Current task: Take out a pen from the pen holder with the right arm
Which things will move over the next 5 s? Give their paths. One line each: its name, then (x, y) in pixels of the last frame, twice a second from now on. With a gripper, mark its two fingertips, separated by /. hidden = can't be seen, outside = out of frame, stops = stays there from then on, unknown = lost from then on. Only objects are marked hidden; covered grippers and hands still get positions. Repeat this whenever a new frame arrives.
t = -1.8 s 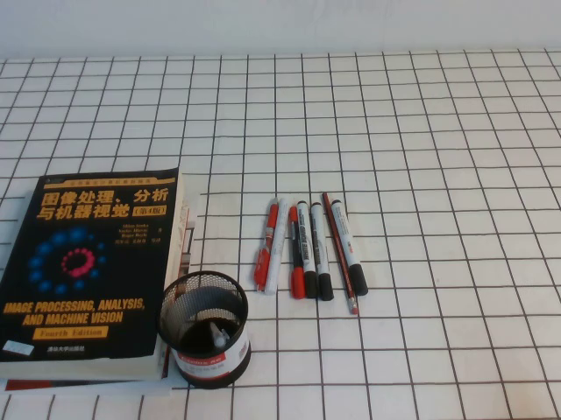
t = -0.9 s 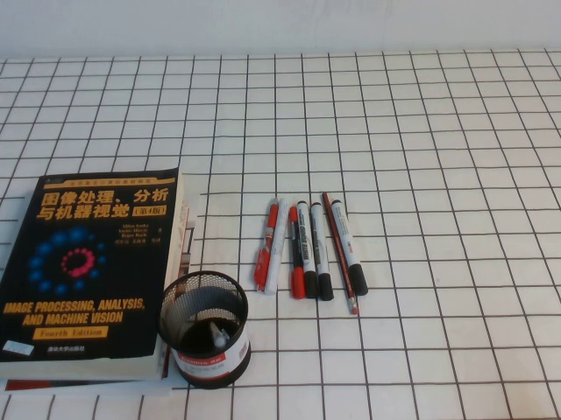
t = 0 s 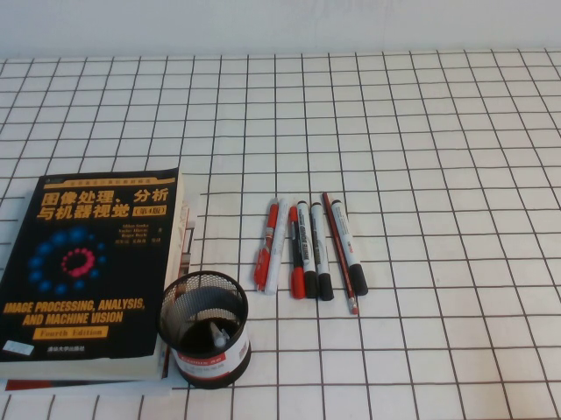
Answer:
gray pen: (217, 334) (217, 334) (217, 334) (217, 334) (217, 334) (217, 334) (217, 334) (217, 334) (217, 334) (210, 338) (207, 297)
black robot gripper: outside outside outside outside (287, 287)/(324, 258) (248, 352)/(283, 311) (207, 371)/(242, 329) (191, 354)/(228, 317) (196, 339)/(224, 312) (203, 330)/(218, 316) (208, 286)/(226, 272)

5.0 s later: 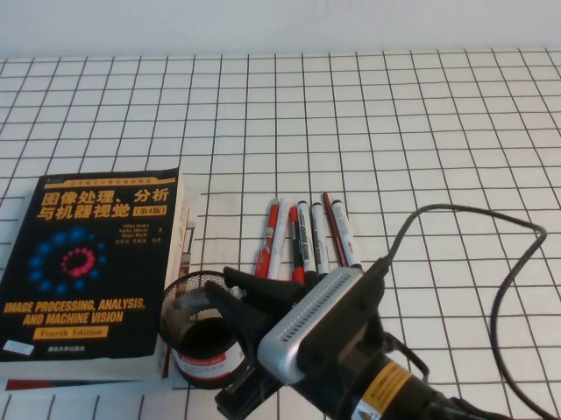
gray pen: (207, 297) (305, 232) (387, 257) (367, 262) (348, 268) (337, 256) (335, 263) stops
white marker with black cap: (322, 251) (322, 251) (322, 251) (322, 251) (322, 251) (321, 244) (319, 238) stops
black robot gripper: (208, 286)/(226, 272) (309, 211)/(330, 197) (396, 220)/(415, 210) (367, 223)/(382, 217) (338, 227)/(350, 223) (322, 214)/(336, 210) (318, 217)/(340, 214) (341, 199)/(366, 194) (366, 182)/(389, 173) outside outside

